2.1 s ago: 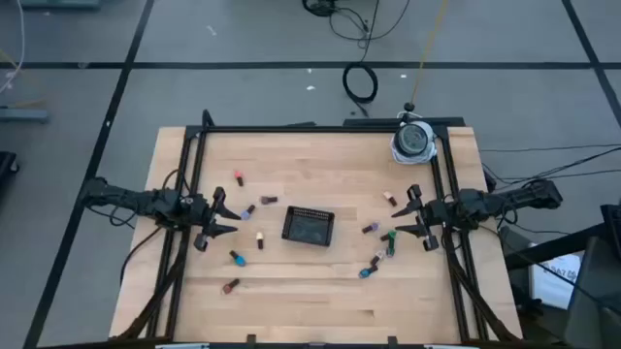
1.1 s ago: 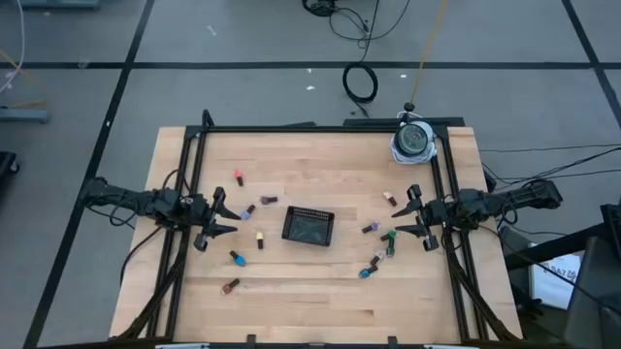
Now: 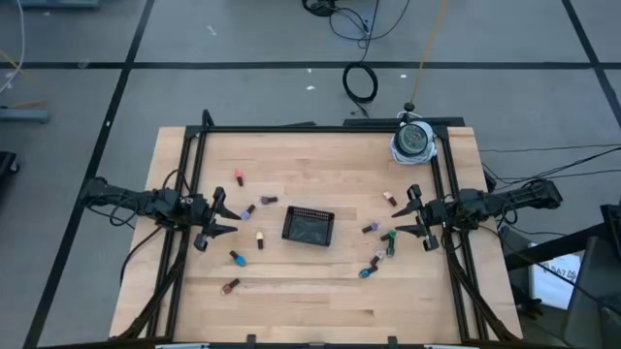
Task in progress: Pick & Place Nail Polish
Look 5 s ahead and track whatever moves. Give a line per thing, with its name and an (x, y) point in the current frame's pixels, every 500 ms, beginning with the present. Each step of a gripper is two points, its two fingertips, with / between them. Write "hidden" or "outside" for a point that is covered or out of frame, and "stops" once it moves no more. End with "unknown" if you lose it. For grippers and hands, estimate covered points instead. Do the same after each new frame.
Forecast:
pale pink nail polish bottle: (390, 199) (390, 199) (390, 199) (390, 199) (390, 199) hidden (390, 199) (390, 199) (387, 198) (382, 197) (374, 201)
robot's right gripper: (393, 228)/(390, 219) (394, 227)/(391, 218) (396, 225)/(393, 216) (389, 209)/(389, 200) (380, 194)/(387, 183) (387, 204)/(395, 196) (387, 205)/(394, 198) (389, 207)/(394, 201) (390, 207)/(394, 203) (387, 203)/(388, 202) (365, 195)/(366, 193)

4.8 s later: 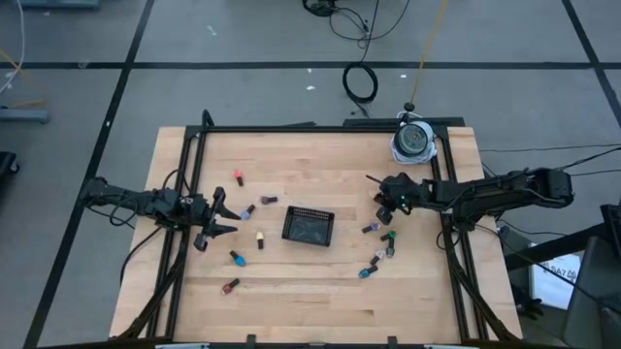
pale pink nail polish bottle: (378, 197) (368, 206) (357, 216) (341, 222) (320, 225) (315, 221) (321, 222) stops
robot's right gripper: (373, 198)/(375, 196) (355, 202)/(355, 200) (352, 219)/(351, 216) (339, 225)/(338, 222) (317, 227)/(316, 224) (312, 222)/(312, 219) (320, 224)/(321, 221) (327, 222)/(327, 220) (326, 222)/(326, 219) stops

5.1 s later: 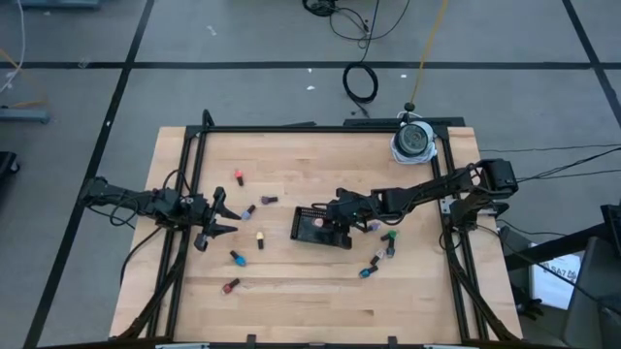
green nail polish bottle: (388, 236) (388, 236) (388, 236) hidden hidden hidden hidden hidden (368, 216) (367, 233) (375, 245)
robot's right gripper: (322, 226)/(322, 221) (322, 225)/(322, 222) (348, 228)/(349, 222) (381, 239)/(381, 229) (383, 241)/(383, 232) (384, 241)/(385, 232) (385, 237)/(385, 235) (378, 221)/(379, 219) (361, 209)/(361, 206) (363, 233)/(362, 230) (377, 250)/(375, 248)

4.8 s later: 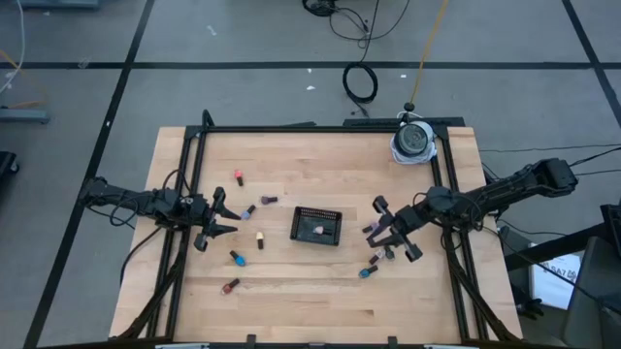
green nail polish bottle: (373, 242) (379, 249) (385, 257) (392, 263) (376, 233) (370, 194) (374, 180) (368, 185) (365, 209) (364, 221) (360, 213)
robot's right gripper: (370, 243)/(368, 241) (382, 258)/(380, 255) (384, 258)/(382, 256) (393, 265)/(391, 263) (369, 237)/(368, 234) (368, 181)/(370, 179) (370, 178)/(371, 176) (367, 178)/(369, 176) (355, 210)/(355, 207) (360, 216)/(360, 214) (363, 210)/(362, 207)

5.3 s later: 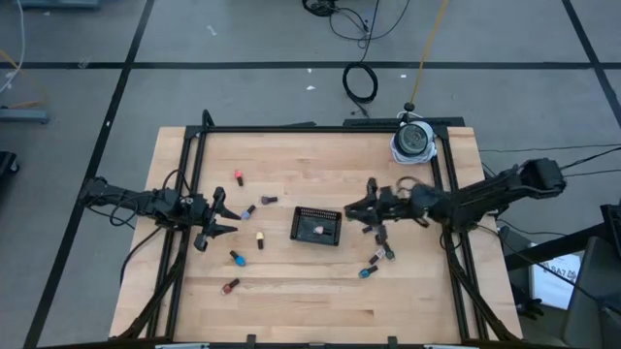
green nail polish bottle: (349, 215) hidden hidden hidden (306, 236) stops
robot's right gripper: (344, 211)/(343, 208) (307, 228)/(307, 226) (307, 227)/(307, 225) (307, 232)/(307, 227) (313, 229)/(313, 223) (373, 219)/(376, 215) (385, 242)/(390, 235) (385, 246)/(390, 239) (388, 232)/(394, 225) (388, 242)/(391, 234) (389, 271)/(391, 265)

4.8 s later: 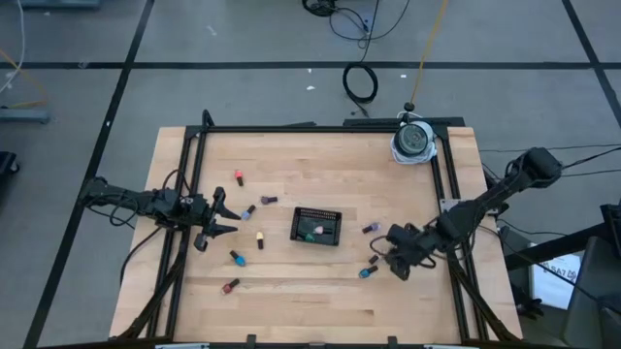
robot's right gripper: (386, 262)/(388, 256) (389, 269)/(390, 261) (390, 274)/(392, 266) (395, 254)/(398, 247) (409, 245)/(412, 238) (410, 228)/(412, 221) (392, 230)/(393, 217) (382, 232)/(382, 220) (400, 239)/(404, 229) stops

